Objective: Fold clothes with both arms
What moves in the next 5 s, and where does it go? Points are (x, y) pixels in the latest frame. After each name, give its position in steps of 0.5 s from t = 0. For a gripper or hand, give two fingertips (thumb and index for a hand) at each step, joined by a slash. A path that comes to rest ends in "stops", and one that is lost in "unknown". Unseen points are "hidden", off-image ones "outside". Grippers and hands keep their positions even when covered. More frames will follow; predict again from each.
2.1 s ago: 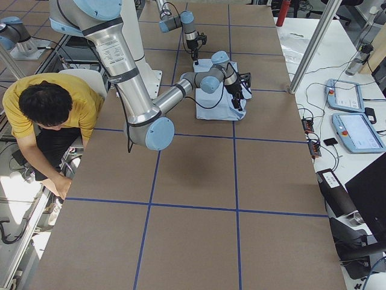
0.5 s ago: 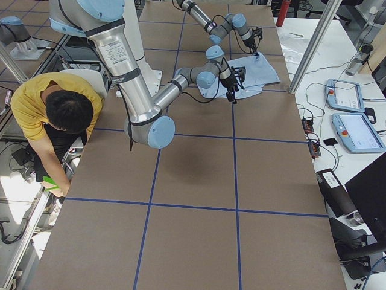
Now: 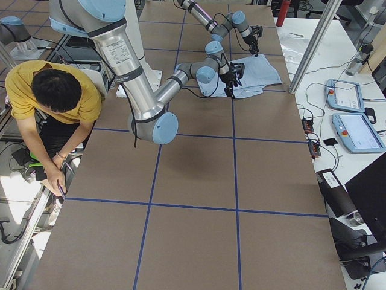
light blue shirt: (239, 77) (239, 77) (239, 77) (239, 77) (239, 77) (239, 77) (238, 78) (236, 79) (233, 83) (232, 85) (232, 85)
hand on the left: (64, 188)/(60, 195) (68, 177)/(64, 184) (71, 167)/(67, 173) (72, 167)/(69, 173) (73, 166)/(71, 172) stops
hand on the right: (54, 167)/(55, 173) (60, 153)/(62, 159) (66, 139)/(68, 146) (66, 141)/(68, 148) (65, 142)/(69, 149) (65, 144)/(69, 151) (66, 145)/(69, 152) (65, 145)/(69, 152) (64, 144)/(67, 150) (64, 143)/(67, 150) (66, 147)/(70, 153)
robot's left gripper: (258, 53)/(257, 56) (254, 47)/(252, 55) (253, 47)/(251, 55) (252, 47)/(250, 55) stops
robot's right gripper: (237, 87)/(234, 98) (242, 83)/(235, 92) (240, 86)/(233, 94) (238, 91)/(231, 98) (236, 93)/(230, 99) (235, 94)/(231, 98) (233, 95)/(233, 95) (227, 96)/(227, 96) (221, 98)/(220, 99) (227, 87)/(222, 95) (229, 83)/(224, 90)

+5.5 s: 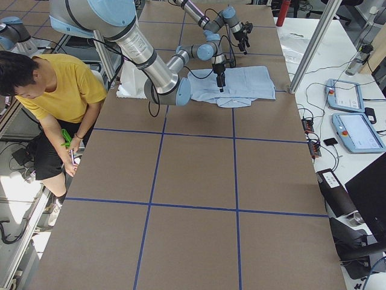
hand on the right: (69, 150)/(72, 155) (70, 151)/(73, 157) (70, 152)/(73, 158) (67, 147)/(70, 154) (64, 142)/(66, 149) (61, 136)/(62, 144) (59, 124)/(57, 133) (58, 124)/(57, 131) (58, 123)/(57, 131) (57, 124)/(55, 131) (55, 124)/(53, 131)
robot's right gripper: (224, 87)/(222, 92) (220, 88)/(220, 92) (218, 90)/(218, 94) (217, 91)/(219, 94) (219, 92)/(221, 94) (221, 101)/(224, 104) (221, 115)/(225, 119) (225, 94)/(228, 100) (233, 81)/(233, 87) (230, 88)/(232, 93) (228, 95)/(231, 99)

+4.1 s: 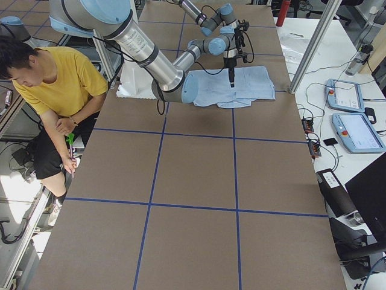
light blue shirt: (232, 86) (232, 88) (232, 90) (233, 92) (233, 94) stops
hand on the right: (58, 123)/(57, 130) (56, 124)/(55, 131) (55, 124)/(53, 131) (53, 124)/(51, 131) (62, 127)/(61, 134) (72, 130)/(71, 136) (69, 130)/(68, 136) (56, 127)/(55, 134) (56, 126)/(55, 132) stops
robot's left gripper: (244, 48)/(241, 54) (243, 47)/(240, 53) (243, 47)/(240, 53) (243, 47)/(241, 53) (243, 47)/(241, 52) (240, 47)/(238, 52) (222, 54)/(220, 57) (200, 63)/(199, 67) (193, 71)/(193, 76) (193, 77)/(194, 80) (193, 79)/(194, 81)
robot's right gripper: (233, 81)/(233, 87) (229, 90)/(232, 94) (227, 96)/(230, 100) (231, 107)/(234, 111) (237, 112)/(241, 118) (234, 98)/(237, 107) (224, 93)/(226, 105) (218, 102)/(219, 116) stops

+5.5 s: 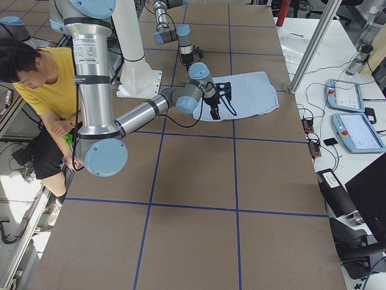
hand on the left: (80, 163)/(77, 170) (80, 163)/(76, 171) (79, 163)/(75, 172) (79, 163)/(75, 172) (75, 164)/(72, 172) (71, 162)/(68, 170) (62, 137)/(59, 140) (52, 111)/(49, 111) (43, 86)/(41, 83) (43, 84)/(40, 80) (42, 83)/(39, 77)
hand on the right: (53, 126)/(52, 131) (56, 125)/(54, 131) (58, 125)/(57, 131) (60, 125)/(58, 131) (64, 133)/(64, 139) (68, 140)/(70, 146) (67, 141)/(71, 147) (67, 141)/(71, 148) stops
robot's right gripper: (219, 104)/(219, 119) (219, 104)/(219, 118) (219, 104)/(219, 118) (219, 104)/(219, 118) (219, 105)/(219, 119) (219, 104)/(219, 119) (219, 104)/(217, 118) (214, 103)/(208, 116) (205, 101)/(196, 112) (198, 96)/(189, 104) (196, 101)/(188, 108)

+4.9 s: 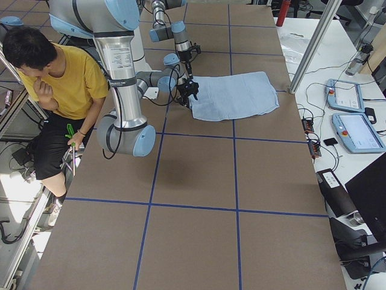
light blue shirt: (233, 97) (233, 97) (233, 97) (233, 96) (233, 95) (229, 94) (217, 92) (205, 90) (206, 91) (209, 92) (213, 93)
hand on the left: (42, 83)/(39, 77) (43, 83)/(40, 78) (44, 84)/(41, 78) (45, 84)/(42, 79) (46, 84)/(42, 80) (50, 89)/(46, 88) (59, 107)/(56, 109) (68, 125)/(65, 131) (67, 121)/(64, 127) (64, 114)/(62, 120) (61, 109)/(58, 116)
hand on the right: (69, 143)/(74, 149) (69, 143)/(74, 149) (69, 143)/(74, 149) (69, 143)/(74, 149) (69, 143)/(74, 149) (69, 143)/(73, 149) (68, 143)/(73, 149) (68, 143)/(72, 149) (64, 136)/(67, 143) (59, 129)/(62, 136) (58, 128)/(60, 136)
robot's left gripper: (192, 79)/(192, 79) (192, 79)/(192, 79) (192, 78)/(192, 78) (192, 78)/(192, 78) (192, 77)/(192, 78) (188, 70)/(188, 70) (180, 56)/(180, 56) (179, 50)/(179, 50) (183, 52)/(183, 52) (190, 54)/(190, 54) (208, 59)/(208, 60)
robot's right gripper: (196, 100)/(188, 107) (196, 103)/(188, 110) (197, 103)/(189, 110) (196, 104)/(193, 107) (197, 104)/(197, 104) (191, 92)/(191, 92) (180, 76)/(180, 76) (180, 70)/(180, 70) (183, 72)/(183, 72) (195, 74)/(195, 74) (209, 78)/(209, 78)

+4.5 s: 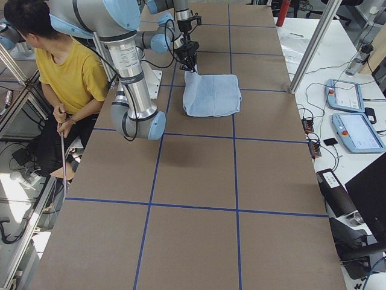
light blue shirt: (209, 92) (213, 93) (216, 94) (218, 94) (221, 95) stops
hand on the left: (64, 114)/(62, 120) (60, 109)/(58, 116) (58, 105)/(55, 113) (61, 112)/(58, 120) (65, 118)/(62, 127) (61, 121)/(58, 129) (55, 122)/(53, 130) (53, 123)/(51, 131) (54, 122)/(53, 129) (57, 121)/(57, 127) (58, 119)/(59, 125)
hand on the right: (59, 129)/(62, 136) (58, 128)/(60, 136) (58, 127)/(59, 136) (59, 132)/(60, 140) (61, 136)/(61, 144) (58, 138)/(58, 145) (55, 139)/(54, 146) (54, 140)/(52, 147) (54, 141)/(53, 148) outside outside
robot's left gripper: (190, 54)/(190, 54) (209, 60)/(209, 60) (227, 67)/(227, 67) (236, 70)/(236, 70) (238, 72)/(238, 72) (238, 60)/(236, 65) (233, 39)/(228, 46) (228, 15)/(221, 22) outside/(220, 6) outside outside
robot's right gripper: (196, 74)/(195, 74) (210, 78)/(210, 78) (224, 82)/(224, 82) (235, 89)/(235, 89) (239, 89)/(238, 90) (244, 84)/(239, 92) (249, 85)/(246, 95) (248, 117)/(252, 131) (217, 166)/(223, 186) (191, 185)/(193, 207) (191, 185)/(191, 207)

